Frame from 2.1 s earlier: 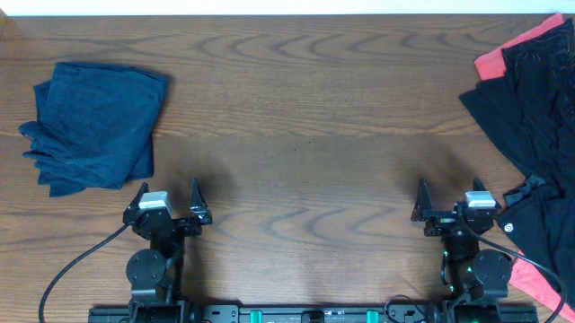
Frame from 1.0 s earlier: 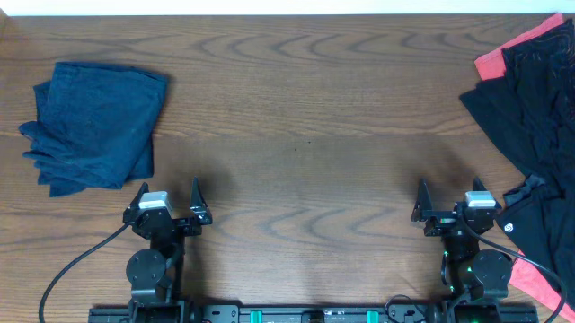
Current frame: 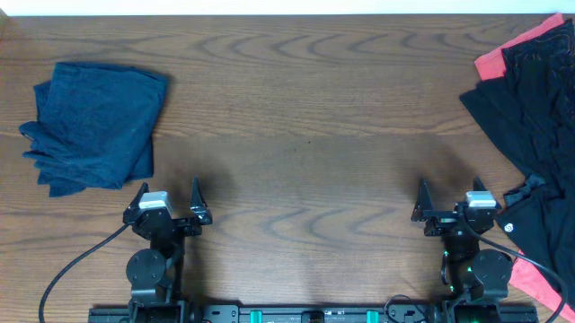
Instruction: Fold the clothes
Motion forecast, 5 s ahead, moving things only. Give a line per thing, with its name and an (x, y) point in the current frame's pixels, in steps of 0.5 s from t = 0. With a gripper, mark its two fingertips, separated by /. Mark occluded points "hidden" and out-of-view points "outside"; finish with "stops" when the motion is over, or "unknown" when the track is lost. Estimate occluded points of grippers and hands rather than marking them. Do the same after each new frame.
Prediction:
black T-shirt: (536, 158) (536, 158) (536, 158) (536, 158) (536, 158) (536, 158) (536, 156) (536, 153) (485, 144) (425, 141) (424, 141)
robot's left gripper: (148, 184)/(195, 180) (150, 191)/(197, 185) (146, 184)/(194, 178) (169, 188)/(212, 182) (170, 189)/(212, 182) (170, 188)/(213, 181) (170, 187)/(213, 180) (170, 183)/(213, 176) (170, 182)/(213, 175) (169, 176)/(212, 169) (205, 138)/(243, 134)
robot's right gripper: (423, 179)/(473, 179) (426, 181)/(474, 185) (436, 177)/(485, 188) (433, 191)/(479, 204) (488, 203)/(525, 231) (498, 213)/(528, 239) (509, 227)/(509, 227) (498, 143)/(498, 143) (328, 104)/(328, 104) (294, 98)/(333, 85) (406, 110)/(454, 119)

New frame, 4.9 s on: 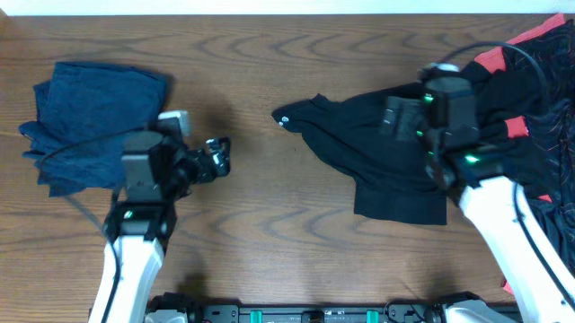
black T-shirt: (424, 141) (424, 141) (424, 141) (423, 140) (370, 135) (294, 128) (291, 127) stops
robot's left gripper: (191, 143)/(231, 139) (273, 126)/(303, 125) (294, 135)/(317, 131) (315, 125)/(316, 124) (244, 103)/(245, 103) (215, 160)/(246, 145) (239, 188)/(272, 173) (279, 190)/(314, 175) (303, 214)/(332, 195) (311, 207)/(336, 188) (324, 198)/(330, 192)
robot's right gripper: (393, 104)/(440, 110) (421, 118)/(470, 129) (421, 124)/(469, 135) (421, 126)/(469, 137) (424, 126)/(473, 138) (424, 129)/(473, 141) stops

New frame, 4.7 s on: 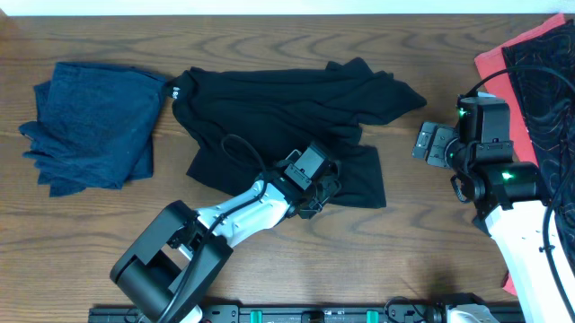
black T-shirt: (291, 127) (287, 132) (279, 141) (276, 147) (277, 147) (277, 148) (277, 148) (285, 145) (328, 132) (335, 124) (336, 110)
robot's left gripper: (320, 201)/(339, 184) (323, 197)/(323, 196) (245, 215)/(246, 215) (212, 220)/(213, 220) (211, 220)/(212, 220) (211, 222)/(212, 221) (211, 222)/(212, 221) (216, 205)/(217, 205) (211, 140)/(212, 140) (167, 106)/(168, 105) (211, 28)/(212, 28)
robot's right gripper: (424, 132)/(473, 143) (424, 132)/(473, 143) (417, 139)/(462, 151) (397, 147)/(434, 157) (399, 157)/(430, 170) (403, 161)/(425, 173) (414, 168)/(414, 168) (446, 154)/(446, 154) (501, 120)/(501, 120) (512, 96)/(512, 96) (479, 47)/(479, 47)

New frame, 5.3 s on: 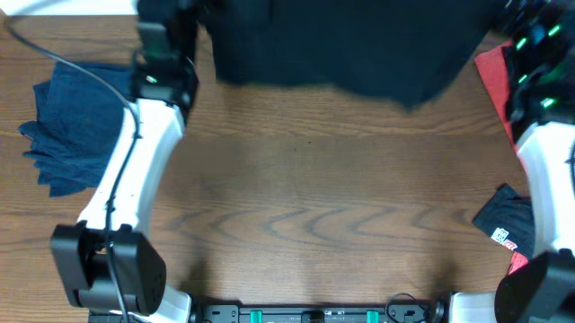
black T-shirt: (344, 40) (324, 45) (326, 102) (334, 128) (336, 137) (334, 134) (332, 132) stops
robot's left gripper: outside (185, 28)/(186, 28) (206, 144)/(207, 144) (225, 224)/(226, 224) (226, 203)/(227, 203) (226, 152)/(226, 152) (231, 148)/(232, 147) (232, 146)/(232, 146) (222, 150)/(250, 139) (243, 147)/(274, 142) (271, 170)/(298, 172)
robot's right gripper: outside (523, 21)/(523, 21) (477, 146)/(477, 146) (490, 187)/(490, 187) (495, 172)/(495, 172) (476, 138)/(476, 138) (468, 130)/(468, 130) (465, 121)/(465, 121) (448, 121)/(471, 130) (445, 147)/(467, 156) (442, 156)/(464, 164)

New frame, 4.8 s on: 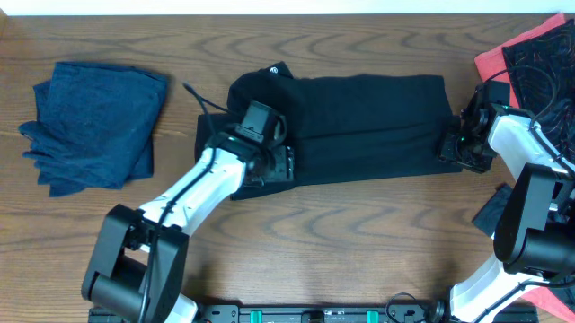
black T-shirt: (329, 132) (329, 132) (329, 132) (328, 132) (328, 131) (328, 131) (328, 131) (328, 131) (321, 136) (311, 145) (306, 149)
robot's left gripper: (264, 169)/(293, 168) (280, 180)/(304, 184) (290, 175)/(291, 175) (286, 128)/(287, 128) (277, 120)/(299, 123) (237, 138)/(263, 137) (239, 146)/(257, 145) (235, 145)/(236, 144) (221, 154)/(222, 154) (203, 184)/(203, 184) (203, 179)/(204, 179)
robot's right gripper: (442, 156)/(464, 164) (442, 156)/(464, 164) (442, 156)/(464, 164) (442, 156)/(464, 164) (442, 156)/(464, 164) (442, 156)/(464, 164) (442, 156)/(464, 164) (442, 156)/(464, 164) (442, 157)/(464, 165) (444, 183)/(467, 191) (443, 142)/(447, 144)

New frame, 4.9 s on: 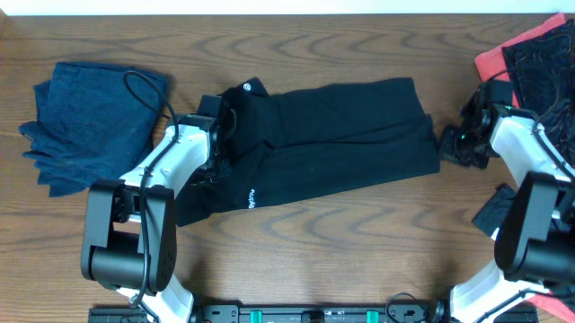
black T-shirt: (306, 149) (306, 149) (306, 149) (308, 152) (309, 156) (309, 164) (309, 170) stops
robot's left gripper: (203, 179)/(204, 179) (203, 178)/(204, 178) (203, 178)/(204, 178) (203, 178)/(204, 178) (200, 190)/(201, 190) (200, 191)/(201, 191) (200, 189)/(201, 189) (200, 189)/(201, 189) (200, 188)/(201, 188) (200, 182)/(201, 181) (188, 172)/(209, 169)
robot's right gripper: (445, 154)/(447, 155) (441, 154)/(451, 159) (435, 151)/(446, 156) (433, 163)/(433, 163) (458, 202)/(458, 202) (453, 188)/(487, 207) (442, 175)/(458, 183) (436, 176)/(436, 176) (433, 142)/(435, 143) (430, 151)/(434, 153) (430, 190)/(436, 193)

